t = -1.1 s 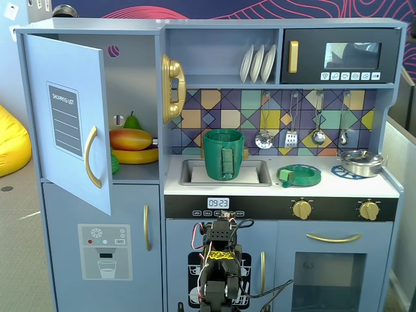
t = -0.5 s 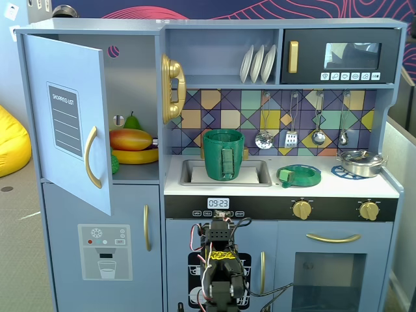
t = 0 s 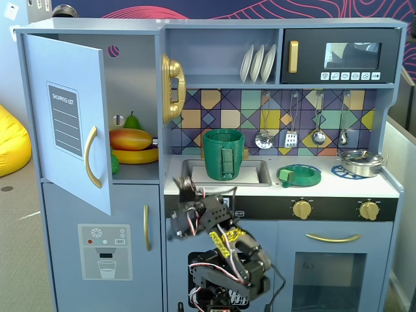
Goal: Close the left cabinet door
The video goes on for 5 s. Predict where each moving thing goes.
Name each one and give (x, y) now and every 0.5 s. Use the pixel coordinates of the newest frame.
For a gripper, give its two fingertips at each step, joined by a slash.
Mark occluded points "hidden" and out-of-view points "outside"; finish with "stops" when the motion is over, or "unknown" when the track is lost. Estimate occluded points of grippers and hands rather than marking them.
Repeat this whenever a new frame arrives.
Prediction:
blue cabinet door with shopping list: (70, 120) (70, 120) (70, 120) (70, 120) (79, 116) (91, 109) (94, 107) stops
gripper: (180, 245)/(180, 245) (133, 192)/(133, 192) (105, 174)/(105, 174) (79, 172)/(79, 173) (98, 161)/(98, 161) (131, 147)/(131, 147) (145, 139)/(144, 139) (192, 186)/(191, 187) (229, 262)/(229, 262) (231, 289)/(231, 289) (232, 288)/(232, 288)

